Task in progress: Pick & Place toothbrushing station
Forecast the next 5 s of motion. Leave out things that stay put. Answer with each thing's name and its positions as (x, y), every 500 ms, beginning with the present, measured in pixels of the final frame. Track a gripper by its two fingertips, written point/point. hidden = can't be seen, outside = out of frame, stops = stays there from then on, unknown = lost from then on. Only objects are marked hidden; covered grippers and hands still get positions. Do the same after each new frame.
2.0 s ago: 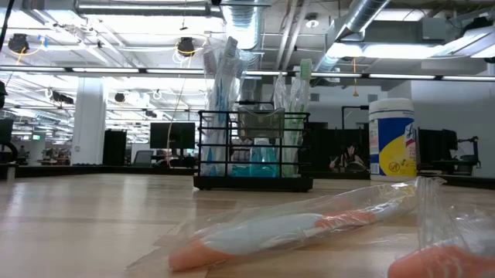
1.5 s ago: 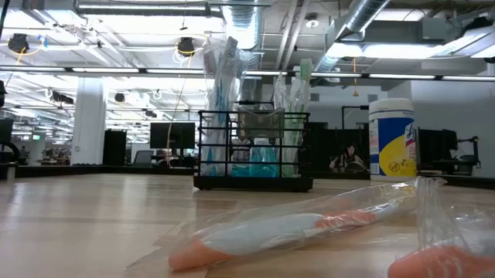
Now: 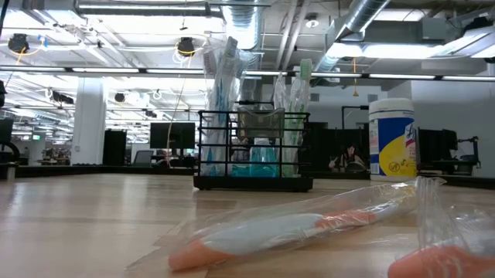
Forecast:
robot's left gripper: outside outside outside outside outside outside outside outside (242, 4)/outside (237, 9)/outside (240, 3)/outside

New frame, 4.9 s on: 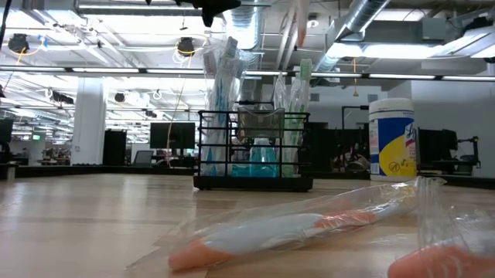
wrapped orange toothbrush: (302, 12) (306, 37) (297, 53) (290, 64) (293, 72) (298, 80) (287, 77) (285, 84) (282, 91) (281, 93) (281, 95)
robot's left gripper: (240, 4)/outside (240, 3)/outside (240, 3)/outside (240, 2)/outside (240, 3)/outside (241, 26)/(239, 18) (242, 25)/(241, 17) (242, 25)/(241, 17) (241, 31)/(240, 23) stops
robot's right gripper: outside (299, 12)/(299, 12) (295, 33)/(295, 33) (278, 43)/(278, 44) (281, 50)/(281, 50) (291, 65)/(291, 65) (277, 43)/(277, 43) (264, 64)/(264, 64) (261, 56)/(261, 56) (265, 60)/(265, 61) (263, 78)/(263, 78)

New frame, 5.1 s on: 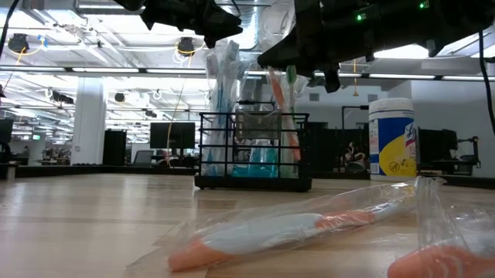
wrapped orange toothbrush: (281, 96) (281, 100) (281, 104) (282, 107) stops
robot's left gripper: (242, 30)/(241, 22) (242, 29)/(241, 22) (242, 29)/(241, 22) (245, 22)/(243, 13) (249, 5)/outside outside outside outside (298, 21)/outside outside outside
robot's right gripper: (262, 79)/(262, 79) (260, 93)/(270, 104) (254, 46)/(265, 68) outside outside outside outside outside outside outside outside

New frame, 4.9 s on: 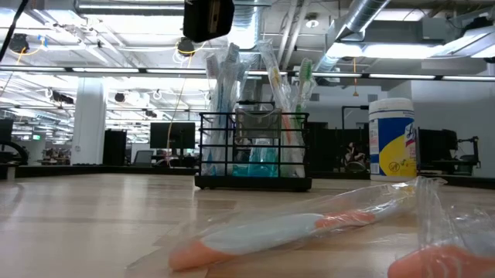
wrapped orange toothbrush: (460, 255) (462, 251) (464, 247) (461, 248) (444, 250) (424, 237) hidden hidden hidden hidden hidden
wrapped orange toothbrush: (294, 229) (294, 229) (294, 229) (294, 229) (294, 229) (325, 215) (345, 206) stops
robot's left gripper: outside outside outside outside (317, 10)/outside (304, 43)/(317, 13) (327, 17)/outside outside outside outside outside

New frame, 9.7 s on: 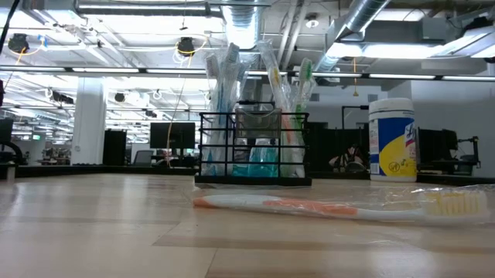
wrapped orange toothbrush: (282, 108) (282, 108) (282, 108) (282, 108) (282, 108) (282, 108) (279, 109) (272, 111) (264, 113) stops
wrapped orange toothbrush: hidden hidden hidden hidden (303, 47) (300, 59) (288, 65) (278, 80) (268, 96) (263, 103) (262, 105)
black wire toiletry caddy: (253, 150) (253, 150) (253, 150) (253, 150) (253, 150) (253, 150) (251, 149) (245, 149) (240, 148) stops
robot's right gripper: outside outside outside outside (304, 18)/(304, 18) (293, 30)/(294, 30) (292, 36)/(292, 36) (276, 67)/(276, 68) (258, 77)/(259, 77) (257, 78)/(258, 79) (230, 47)/(251, 81)

